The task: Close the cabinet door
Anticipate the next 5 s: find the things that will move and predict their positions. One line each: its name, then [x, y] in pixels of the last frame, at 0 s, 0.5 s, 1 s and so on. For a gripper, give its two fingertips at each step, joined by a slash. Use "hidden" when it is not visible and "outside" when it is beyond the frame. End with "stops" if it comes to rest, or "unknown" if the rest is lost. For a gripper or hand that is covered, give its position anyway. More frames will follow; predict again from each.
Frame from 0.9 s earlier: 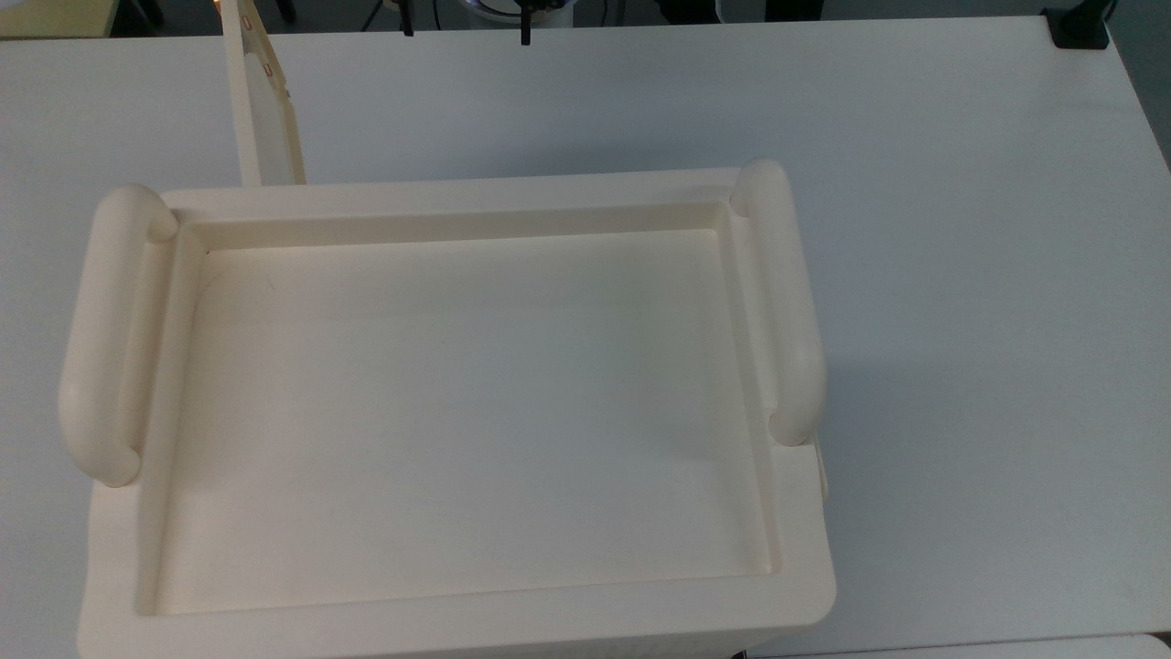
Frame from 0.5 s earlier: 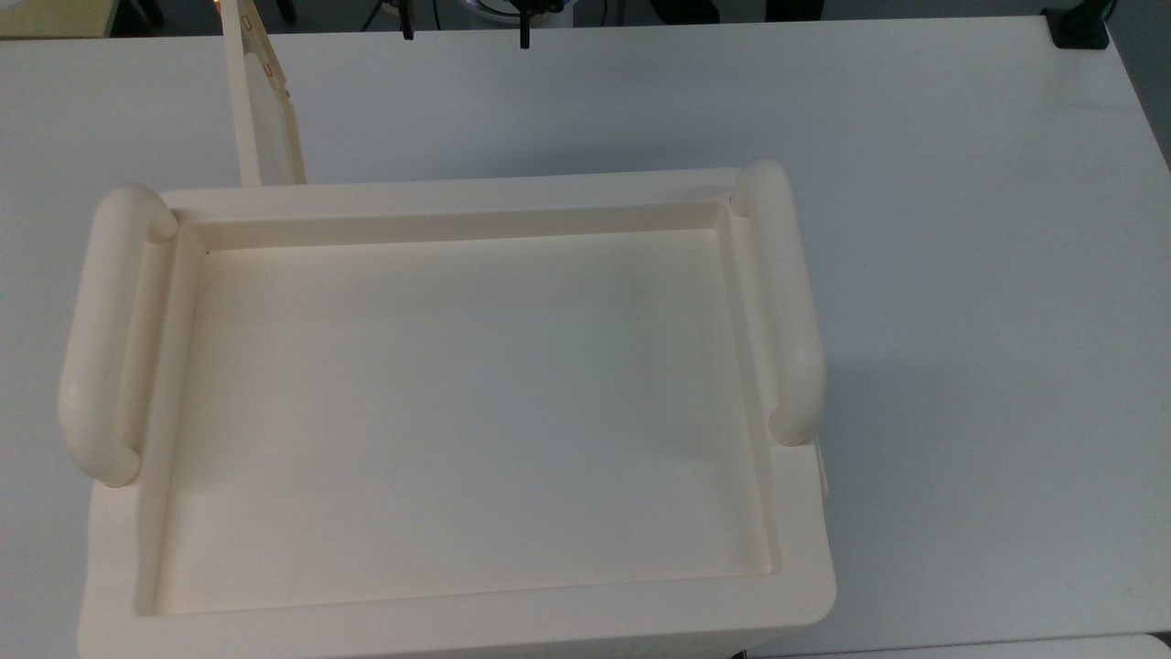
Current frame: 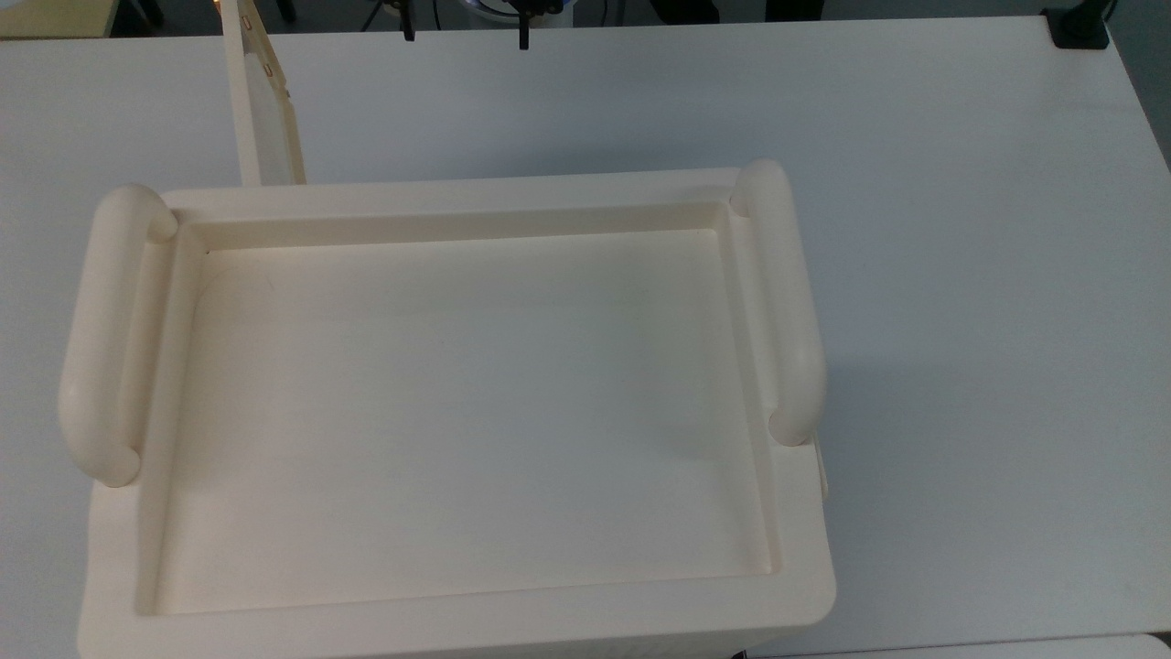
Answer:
cream cabinet door: [267, 110] [267, 110] [267, 110] [267, 110] [267, 110] [281, 112] [361, 124] hidden hidden hidden hidden
black robot gripper: [408, 40]/[523, 48] [457, 54]/[477, 54] [453, 42]/[464, 43] outside outside outside [328, 37]/[339, 35] [410, 67]/[421, 65] [472, 135]/[484, 133] [483, 198]/[495, 196] [477, 221]/[489, 219]

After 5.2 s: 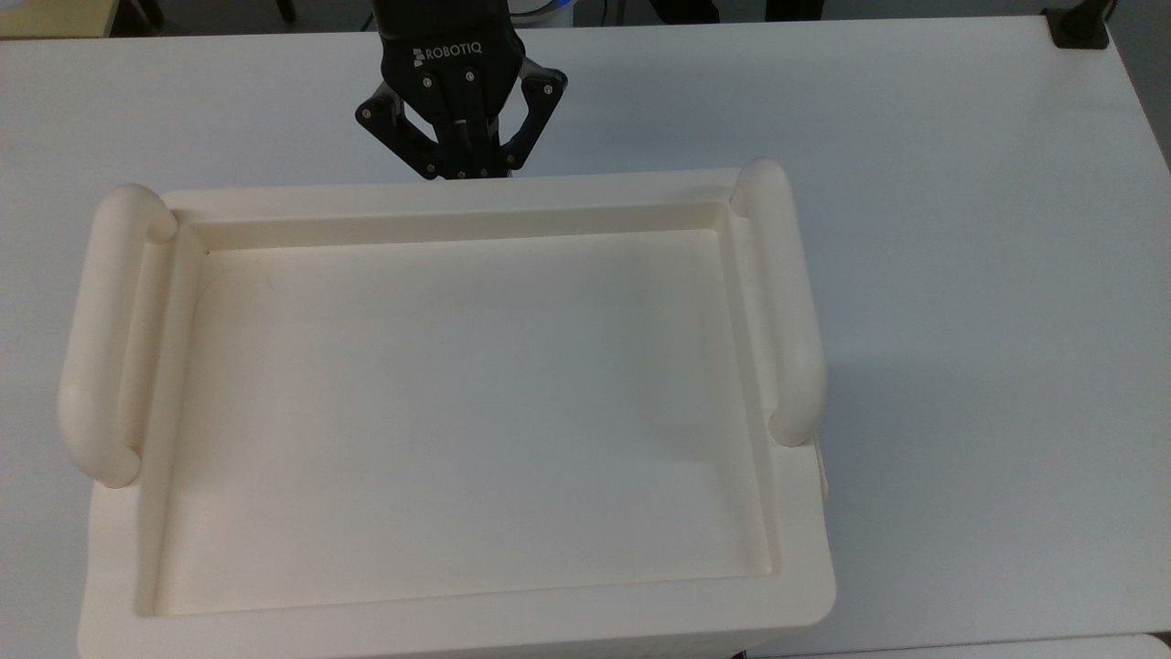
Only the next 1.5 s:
black robot gripper: [474, 225]/[487, 223] [466, 230]/[479, 228] [464, 132]/[477, 131] [446, 78]/[492, 79]

